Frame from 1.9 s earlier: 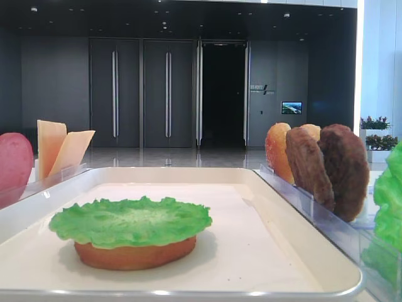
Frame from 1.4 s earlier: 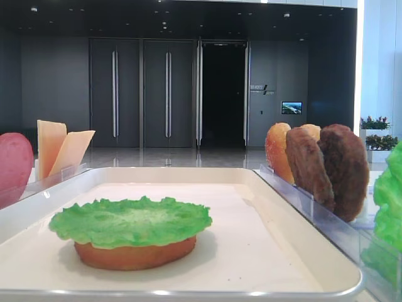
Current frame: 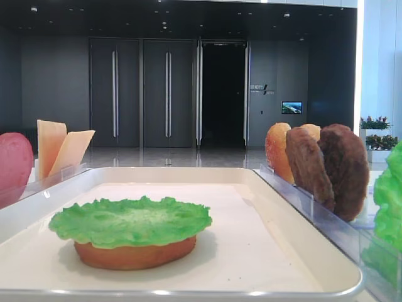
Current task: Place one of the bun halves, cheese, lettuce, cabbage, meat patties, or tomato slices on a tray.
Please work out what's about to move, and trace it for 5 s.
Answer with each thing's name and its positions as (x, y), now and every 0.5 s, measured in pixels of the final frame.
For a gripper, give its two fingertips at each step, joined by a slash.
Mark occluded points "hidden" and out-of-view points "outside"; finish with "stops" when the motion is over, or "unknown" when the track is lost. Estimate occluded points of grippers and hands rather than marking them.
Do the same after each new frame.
black robot gripper: outside outside outside outside outside outside (11, 68)/(0, 68) (26, 93)/(0, 93) (41, 118)/(0, 118) (48, 138)/(0, 138) (50, 154)/(0, 154)

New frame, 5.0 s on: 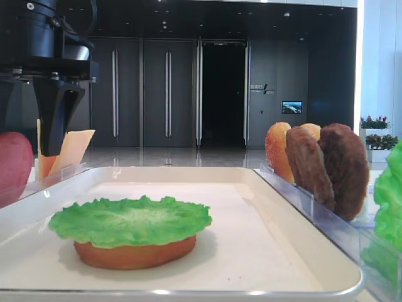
red tomato slice: (8, 171) (10, 171) (11, 172) (9, 172) (9, 157) (17, 111) (22, 85) (6, 68) hidden hidden (92, 19)
black robot gripper: (50, 154)/(0, 154) (37, 153)/(3, 153) (24, 152)/(6, 151) (18, 152)/(4, 151) (15, 135)/(2, 134) (24, 86)/(11, 86) (28, 60)/(15, 59) (8, 37)/(4, 39) outside outside (49, 2)/(22, 9)

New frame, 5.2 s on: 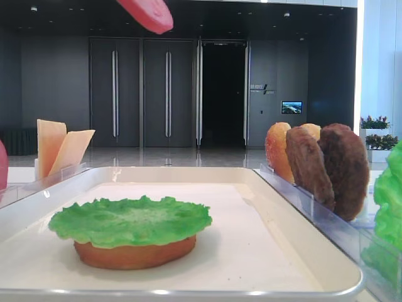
red tomato slice: (135, 0) (124, 36) (122, 72) (126, 89) (136, 125) (139, 153) (143, 174) (145, 179) (144, 180) (138, 183) (133, 190)
black robot gripper: outside outside (110, 37)/(84, 45) (114, 55)/(89, 63) (123, 92)/(101, 100) (126, 119)/(105, 128) (130, 140)/(109, 150) (132, 146)/(112, 156) (132, 146)/(110, 157) (143, 134)/(99, 168) (153, 125)/(89, 182)

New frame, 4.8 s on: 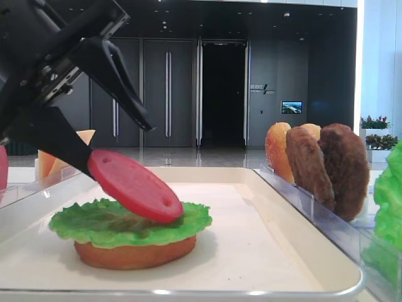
red tomato slice: (135, 186) (130, 194) (125, 204) (121, 213) stops
black robot gripper: (150, 128)/(94, 177) (156, 122)/(84, 187) (147, 126)/(73, 186) (138, 129)/(63, 182) (144, 86)/(75, 134) (108, 45)/(43, 76) (67, 31)/(6, 44) outside outside outside outside

